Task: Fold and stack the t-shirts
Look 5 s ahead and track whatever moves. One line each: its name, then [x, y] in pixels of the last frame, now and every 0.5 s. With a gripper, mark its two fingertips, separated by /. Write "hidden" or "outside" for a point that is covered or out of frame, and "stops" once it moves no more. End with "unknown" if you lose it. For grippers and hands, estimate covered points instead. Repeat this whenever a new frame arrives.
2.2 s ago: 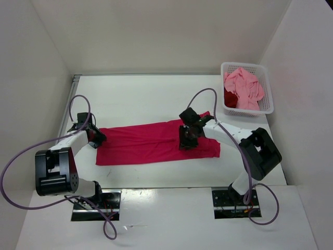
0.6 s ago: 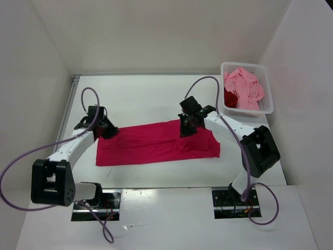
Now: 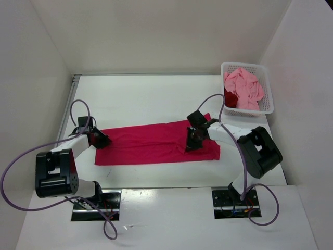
robot's left gripper: [109, 143]/[110, 141] [127, 119]/[128, 118] [172, 136]/[173, 136] [167, 133]/[168, 133] [164, 130]/[165, 129] [160, 133]/[161, 133] [157, 134]/[158, 133] [157, 135]/[158, 135] [157, 135]/[158, 134] [172, 133]/[173, 133] [176, 136]/[177, 136]
robot's right gripper: [186, 150]/[186, 150] [187, 137]/[187, 137] [189, 143]/[189, 143] [190, 148]/[190, 148] [188, 160]/[189, 160] [184, 148]/[187, 148] [176, 150]/[180, 151] [176, 153]/[176, 153] [165, 158]/[171, 158] [190, 146]/[190, 146] [191, 157]/[191, 157]

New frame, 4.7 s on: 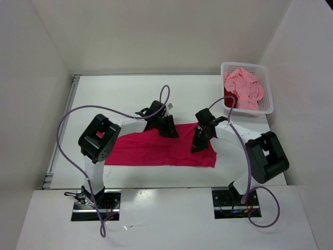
crimson t-shirt: [155, 146] [155, 142] [153, 140] [153, 140] [153, 140] [153, 140] [142, 131] [135, 119] [135, 119] [135, 119] [141, 119]
robot's left gripper: [177, 137]/[178, 136] [173, 132]/[174, 131] [167, 129]/[169, 129] [163, 126]/[165, 125] [150, 122]/[151, 121] [145, 111]/[147, 110] [145, 116]/[146, 116] [151, 115]/[152, 115] [140, 120]/[140, 120] [126, 123]/[126, 123] [126, 128]/[126, 128]
robot's right gripper: [191, 152]/[191, 152] [190, 164]/[190, 164] [187, 137]/[188, 137] [193, 122]/[193, 123] [203, 120]/[205, 121] [196, 118]/[196, 118] [186, 134]/[186, 134] [168, 93]/[168, 93] [164, 95]/[170, 97] [144, 144]/[150, 146] [138, 134]/[138, 134]

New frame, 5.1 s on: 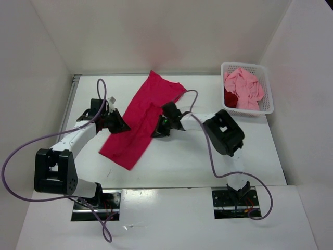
crimson t-shirt: [143, 119] [171, 124] stops
robot's left gripper: [130, 129]/[130, 129] [149, 131]/[149, 131] [158, 126]/[160, 126] [159, 142]/[161, 142] [156, 157]/[159, 157] [158, 167]/[160, 167] [156, 168]/[156, 168] [160, 158]/[166, 158] [169, 161]/[176, 163] [169, 168]/[175, 171] [169, 169]/[171, 170]
robot's right gripper: [152, 136]/[152, 136] [186, 132]/[191, 134] [168, 157]/[169, 157] [170, 161]/[175, 161] [173, 166]/[176, 166] [174, 160]/[174, 160] [189, 160]/[193, 163] [191, 160]/[193, 161] [200, 144]/[202, 146] stops

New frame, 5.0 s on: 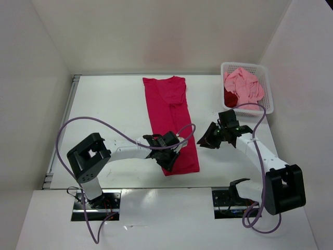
crimson t-shirt: [172, 124] [171, 124] [171, 125] [171, 125] [171, 125] [169, 126] [168, 128] [168, 128] [168, 128] [168, 131] [167, 132]
robot's left gripper: [169, 169]/[171, 170] [167, 168]/[167, 168] [159, 169]/[159, 169] [146, 169]/[150, 169] [159, 162]/[166, 163] [161, 168]/[161, 168] [149, 169]/[159, 171] [145, 175]/[156, 174] [151, 175]/[156, 173] [154, 177]/[154, 177] [148, 182]/[148, 182]
robot's right gripper: [198, 143]/[200, 145] [197, 144]/[199, 146] [196, 147]/[198, 149] [193, 149]/[195, 151] [190, 148]/[192, 149] [189, 146]/[192, 148] [188, 147]/[192, 149] [189, 162]/[193, 165] [190, 169]/[194, 173] [190, 175]/[190, 175] [188, 179]/[188, 179]

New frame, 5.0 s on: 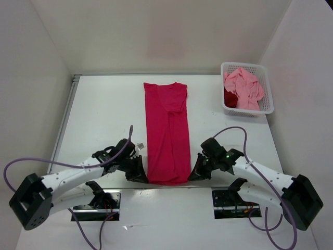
crimson t-shirt: [168, 133] [167, 120] [167, 114] [167, 114] [167, 114] [167, 114] [166, 116] [165, 117] [165, 116] [165, 113] [165, 111]
robot's left gripper: [148, 182]/[148, 182] [144, 138]/[144, 138] [147, 115]/[147, 115] [143, 112]/[148, 109] [164, 132]/[166, 132] [157, 141]/[159, 140] [155, 143]/[157, 142] [149, 137]/[151, 136] [156, 124]/[158, 123] [144, 113]/[146, 111] [137, 121]/[145, 116]
robot's right gripper: [188, 179]/[188, 179] [188, 137]/[188, 137] [188, 112]/[188, 112] [184, 110]/[189, 112] [175, 116]/[175, 116] [167, 125]/[167, 125] [166, 107]/[166, 107] [168, 110]/[168, 110] [170, 117]/[170, 117] [168, 114]/[168, 114] [179, 117]/[181, 117]

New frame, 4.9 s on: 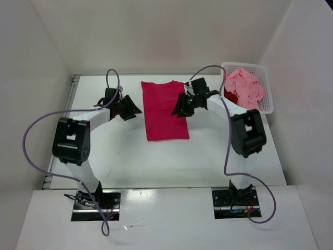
crimson t-shirt: [165, 111] [165, 111] [165, 111] [164, 115] [161, 131] [161, 121] [161, 120] [161, 120] [160, 123] [160, 129] [159, 128]
robot's left gripper: [137, 116]/[142, 112] [144, 142]/[152, 138] [149, 139]/[150, 138] [147, 143]/[147, 143] [141, 150]/[141, 150] [144, 108]/[144, 108] [136, 103]/[141, 98] [150, 121]/[155, 119] [149, 137]/[153, 135] [150, 115]/[154, 112] [139, 122]/[143, 118]
robot's right gripper: [172, 114]/[177, 116] [187, 135]/[191, 138] [186, 135]/[188, 137] [184, 144]/[184, 144] [184, 150]/[184, 150] [181, 107]/[181, 107] [179, 104]/[182, 105] [173, 119]/[173, 119] [174, 133]/[174, 133] [175, 131]/[175, 131] [167, 121]/[167, 121]

